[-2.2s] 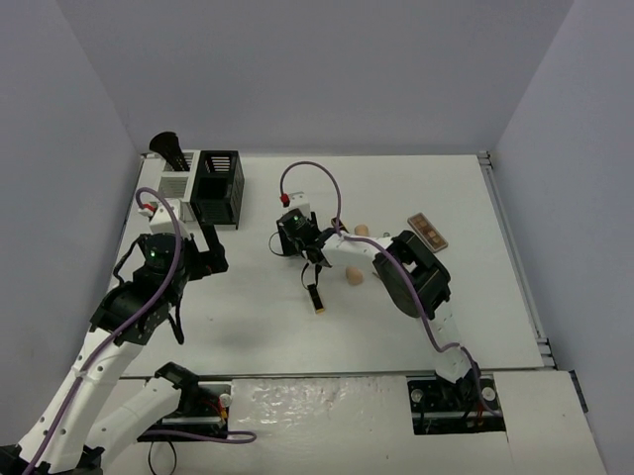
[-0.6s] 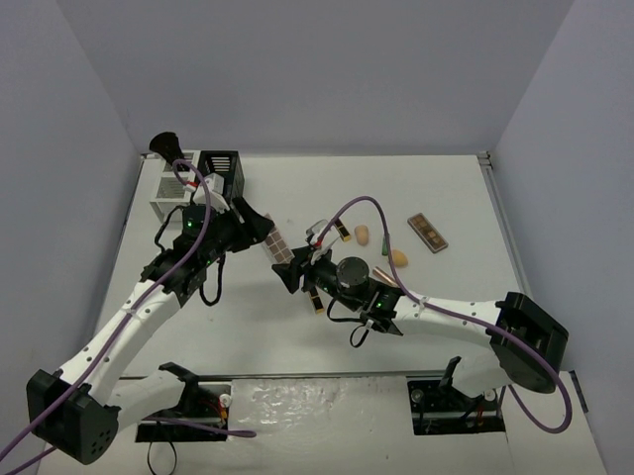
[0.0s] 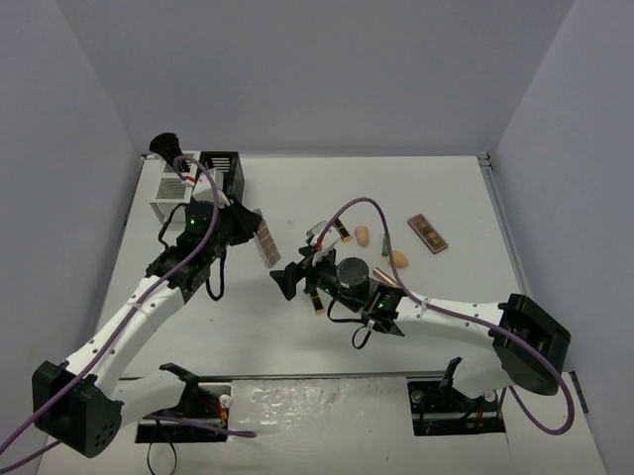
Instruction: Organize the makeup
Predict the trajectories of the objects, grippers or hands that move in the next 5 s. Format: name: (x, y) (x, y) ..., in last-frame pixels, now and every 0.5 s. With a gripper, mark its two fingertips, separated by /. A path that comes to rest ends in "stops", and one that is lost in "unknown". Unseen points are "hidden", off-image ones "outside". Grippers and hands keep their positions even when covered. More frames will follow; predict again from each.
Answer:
pink eyeshadow palette: (265, 238) (210, 169) (199, 137) (207, 148) (217, 160) (222, 165) stops
robot's left gripper: (254, 216)/(258, 215) (198, 145)/(202, 144) (189, 114)/(193, 113) (198, 129)/(202, 128) (198, 151)/(210, 147) (170, 135)/(201, 125) (182, 185)/(219, 176) (169, 249)/(210, 245) (177, 260)/(216, 255) (183, 259)/(221, 253) (189, 257)/(225, 249)
robot's right gripper: (272, 270)/(299, 248) (317, 252)/(351, 235) (325, 257)/(360, 242) (333, 255)/(368, 241) (336, 254)/(371, 242) (379, 232)/(416, 235) (409, 236)/(442, 247) (418, 234)/(450, 241) (414, 240)/(445, 244) (408, 242)/(433, 243) (413, 234)/(431, 236)

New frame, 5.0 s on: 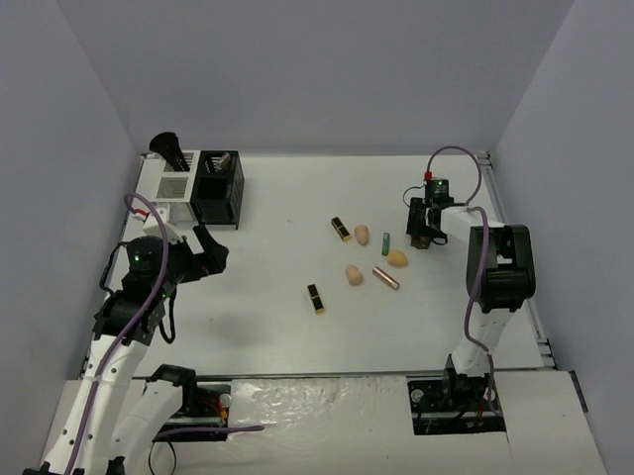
brown eyeshadow palette: (421, 229) (411, 225) (341, 203) (293, 232) (287, 230) (241, 195) (204, 141) (206, 144) (211, 150) (213, 162) (214, 166)
robot's left gripper: (189, 257)/(225, 249) (204, 250)/(236, 241) (233, 224)/(263, 216) (263, 221)/(293, 218) (283, 219)/(287, 219) (239, 185)/(244, 186) (199, 126)/(204, 126) (206, 128)/(211, 129) (211, 139)/(215, 140) (202, 138)/(223, 143) (222, 136)/(260, 138)
robot's right gripper: (413, 233)/(431, 236) (411, 230)/(428, 231) (325, 227)/(341, 217) (287, 251)/(300, 237) (282, 252)/(297, 234) (289, 258)/(316, 232) (305, 264)/(332, 239) (303, 268)/(328, 242) (303, 269)/(327, 242) (303, 271)/(328, 245) (324, 257)/(356, 239)

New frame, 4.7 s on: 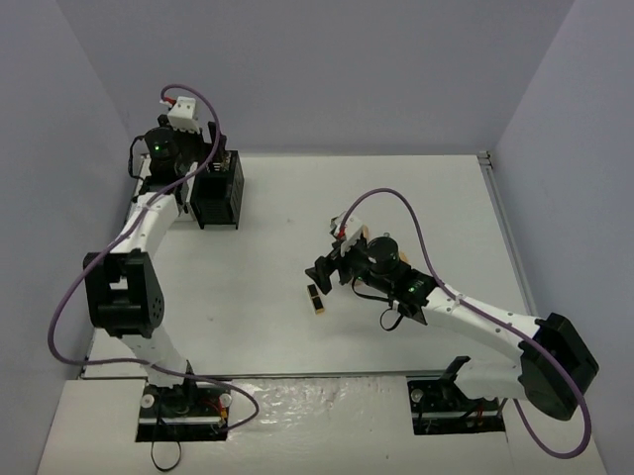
black and gold lipstick: (316, 299) (316, 299) (316, 299) (317, 300) hidden hidden hidden hidden hidden (176, 196) (176, 196)
robot's left gripper: (197, 132)/(228, 137) (243, 185)/(281, 183) (285, 270)/(321, 271) (304, 289)/(327, 290) (307, 291)/(315, 291) (206, 194)/(215, 192) (165, 165)/(173, 162) (162, 168)/(170, 165) (156, 175)/(178, 167) (147, 161)/(184, 144) (182, 237)/(218, 227)
robot's right gripper: (307, 270)/(332, 244) (344, 250)/(379, 241) (370, 252)/(407, 253) (374, 256)/(411, 258) (371, 255)/(408, 257) (364, 257)/(400, 255) (358, 260)/(393, 256) (355, 263)/(389, 258) (356, 264)/(390, 259) (353, 238)/(386, 234) (333, 234)/(354, 226)

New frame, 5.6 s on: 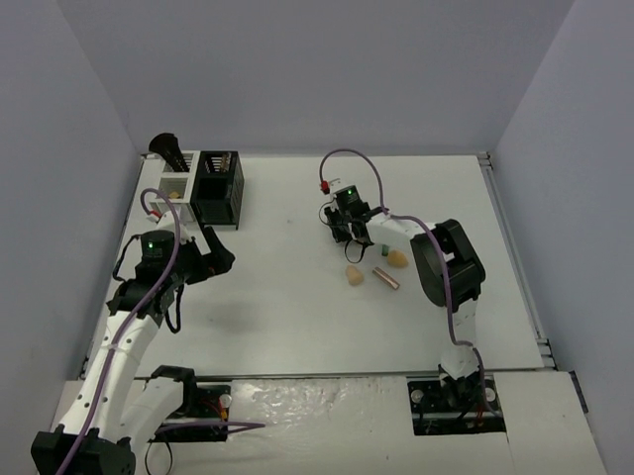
black and gold lipstick: hidden (269, 251) (265, 254) (262, 254) (253, 250) hidden hidden hidden (171, 194) stops
robot's left gripper: (199, 266)/(232, 256) (226, 252)/(255, 241) (242, 245)/(268, 235) (259, 243)/(265, 241) (244, 232)/(251, 230) (153, 169)/(160, 165) (156, 167)/(162, 164) (148, 172)/(172, 162) (134, 158)/(169, 141) (188, 236)/(221, 229) (193, 258)/(226, 252)
robot's right gripper: (335, 235)/(340, 233) (292, 260)/(297, 255) (264, 264)/(269, 258) (261, 263)/(266, 257) (264, 268)/(289, 241) (337, 243)/(374, 232) (357, 258)/(395, 249) (359, 265)/(397, 258) (370, 271)/(405, 273) (372, 284)/(405, 285) (374, 283)/(394, 283)

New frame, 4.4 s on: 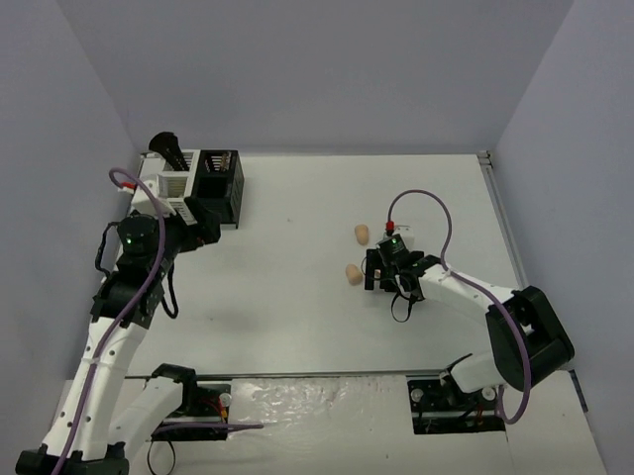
rose gold lipstick tube: (386, 278) hidden hidden (353, 261) (325, 259) hidden (302, 248) hidden hidden hidden (181, 194)
robot's left gripper: (182, 222)/(217, 214) (191, 258)/(224, 252) (201, 259)/(232, 253) (221, 248)/(248, 242) (278, 241)/(306, 243) (302, 236)/(325, 238) (313, 236)/(320, 237) (231, 186)/(238, 184) (151, 163)/(157, 160) (148, 169)/(169, 161) (123, 174)/(161, 155)
robot's right gripper: (371, 284)/(404, 285) (373, 283)/(396, 283) (377, 283)/(384, 283) (360, 278)/(367, 276) (323, 263)/(329, 259) (311, 260)/(316, 256) (303, 260)/(320, 247) (325, 251)/(359, 237) (348, 243)/(384, 235) (351, 246)/(387, 239) (371, 232)/(400, 232)

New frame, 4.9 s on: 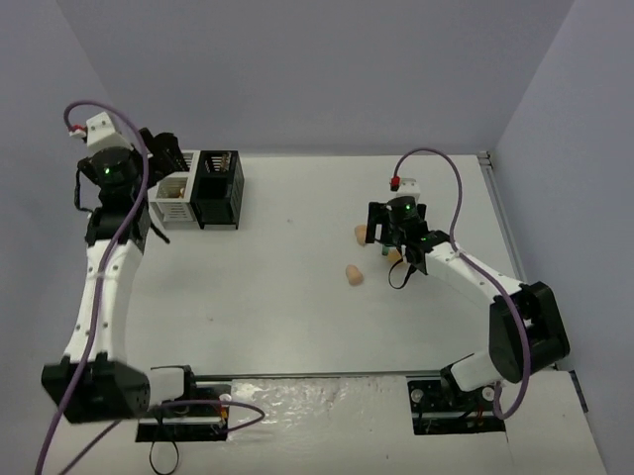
green lip balm tube: (385, 243) (385, 243) hidden (344, 225) hidden hidden (288, 248) hidden hidden hidden hidden
robot's left gripper: (123, 173)/(161, 153) (159, 245)/(197, 233) (176, 254)/(211, 244) (220, 239)/(250, 232) (268, 237)/(296, 235) (298, 240)/(303, 240) (253, 209)/(260, 207) (151, 166)/(157, 163) (151, 174)/(171, 166) (189, 164)/(221, 156) (300, 241)/(329, 241)
robot's right gripper: (370, 231)/(401, 232) (375, 243)/(390, 243) (379, 243)/(384, 244) (338, 231)/(344, 229) (294, 255)/(298, 251) (292, 254)/(296, 250) (292, 266)/(321, 243) (330, 249)/(363, 234) (328, 254)/(360, 238) (339, 250)/(373, 239) (369, 257)/(405, 255)

